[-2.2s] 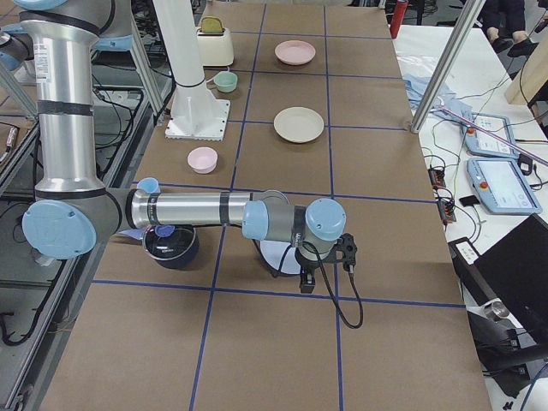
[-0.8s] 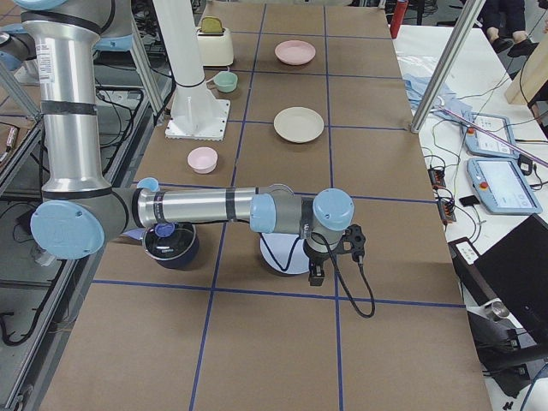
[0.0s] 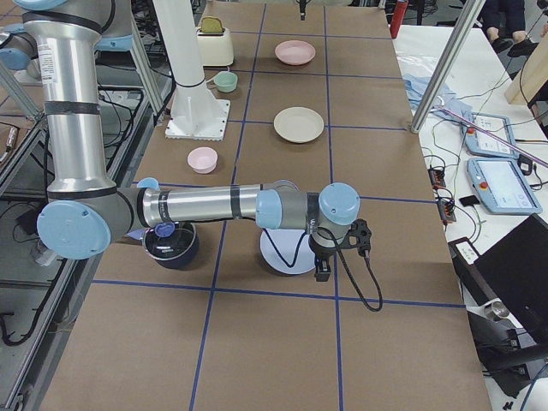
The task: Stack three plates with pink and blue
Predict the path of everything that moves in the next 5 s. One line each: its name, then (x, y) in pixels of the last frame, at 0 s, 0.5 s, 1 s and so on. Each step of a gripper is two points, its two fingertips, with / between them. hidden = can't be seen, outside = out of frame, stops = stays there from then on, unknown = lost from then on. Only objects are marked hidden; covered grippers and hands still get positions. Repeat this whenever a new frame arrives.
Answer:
pink plate: (295, 52) (295, 52) (295, 52) (294, 53) (297, 53) (307, 53) (313, 58) (310, 75) (307, 92) (304, 107) (302, 114)
robot's left gripper: (301, 22)/(301, 26) (297, 35)/(297, 40) (294, 44)/(293, 48) (293, 47)/(293, 48) (294, 43)/(294, 43) (303, 37)/(303, 37) (309, 48)/(309, 49) (295, 75)/(295, 75) (296, 91)/(296, 91) (297, 95)/(298, 96) (297, 99)/(298, 99)
robot's right gripper: (316, 245)/(318, 275) (316, 244)/(318, 274) (316, 244)/(319, 273) (316, 243)/(319, 273) (317, 240)/(320, 269) (318, 234)/(322, 262) (312, 246)/(316, 272) (303, 260)/(307, 286) (300, 260)/(303, 284) (295, 261)/(299, 284) (293, 264)/(296, 284)

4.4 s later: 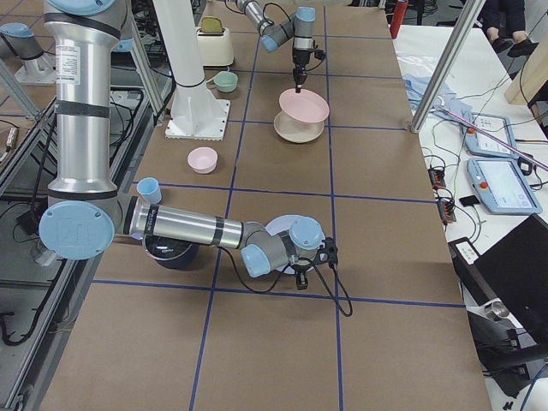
pink plate: (304, 105) (302, 113) (301, 120) stops
blue plate: (290, 244) (290, 243) (289, 242) (289, 238) (295, 217) (307, 177) (313, 145) (307, 131) (300, 119) stops
robot's left gripper: (297, 94)/(297, 94) (298, 99)/(298, 99) (296, 102)/(296, 103) (294, 104)/(296, 105) (293, 90)/(298, 93) (304, 76)/(308, 78) (310, 56)/(310, 60) (313, 44)/(310, 50) stops
robot's right gripper: (296, 261)/(300, 283) (293, 263)/(297, 284) (292, 266)/(294, 282) (293, 268)/(293, 269) (299, 247)/(299, 249) (315, 206)/(315, 207) (320, 162)/(320, 163) (309, 138)/(308, 139) (297, 136)/(297, 137) (296, 135)/(296, 137) (307, 128)/(303, 144)

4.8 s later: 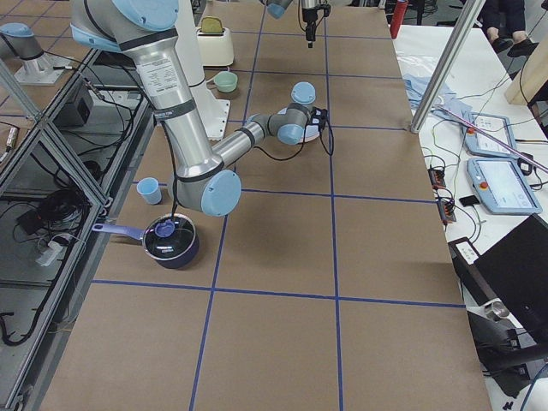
robot's left gripper: (313, 44)/(310, 50) (317, 31)/(312, 38) (321, 7)/(315, 16) outside/(312, 1) outside/(314, 3) outside/(314, 4) outside/(310, 4) outside/(303, 3) stops
robot's right gripper: (299, 130)/(298, 139) (320, 136)/(315, 155) (329, 192)/(332, 214) (321, 256)/(329, 282) (320, 272)/(327, 301) (315, 275)/(321, 305) (312, 278)/(318, 307) (311, 278)/(317, 308) (313, 275)/(318, 305) (315, 276)/(317, 308) (308, 265)/(306, 297)

